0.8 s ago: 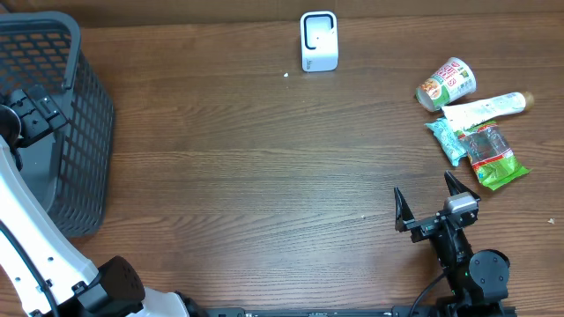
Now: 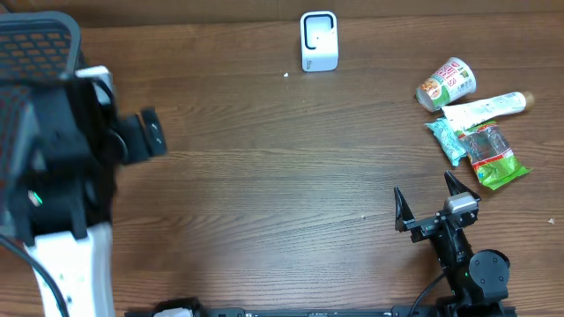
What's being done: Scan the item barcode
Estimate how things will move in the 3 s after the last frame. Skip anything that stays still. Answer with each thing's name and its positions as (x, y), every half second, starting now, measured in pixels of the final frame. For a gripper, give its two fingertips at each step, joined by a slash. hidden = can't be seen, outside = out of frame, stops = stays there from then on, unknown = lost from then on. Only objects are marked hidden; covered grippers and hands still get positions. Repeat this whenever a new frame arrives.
left gripper: (155, 128)/(159, 138) (151, 156)/(182, 161) (147, 184)/(206, 183) stops

